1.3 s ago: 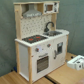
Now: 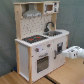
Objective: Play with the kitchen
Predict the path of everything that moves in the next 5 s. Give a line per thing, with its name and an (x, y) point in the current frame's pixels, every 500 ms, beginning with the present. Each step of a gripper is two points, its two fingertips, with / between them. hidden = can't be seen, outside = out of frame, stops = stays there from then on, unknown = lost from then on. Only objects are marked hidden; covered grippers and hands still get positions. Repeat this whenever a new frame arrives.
white robot gripper: (61, 51)/(67, 48) (59, 50)/(65, 46) (56, 49)/(62, 46) (54, 48)/(60, 45) (53, 47)/(58, 44) (52, 47)/(57, 44) (50, 46)/(56, 44) (48, 46)/(54, 44) (47, 46)/(52, 44) (47, 46)/(51, 45) (47, 46)/(51, 45)

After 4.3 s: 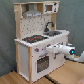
white robot gripper: (47, 47)/(51, 45) (47, 46)/(51, 45) (48, 46)/(50, 45) (48, 45)/(50, 46) (48, 45)/(50, 46) (48, 45)/(50, 46) (48, 45)/(50, 47) (48, 44)/(50, 47) (48, 44)/(50, 48) (48, 43)/(50, 48) (49, 42)/(50, 48)

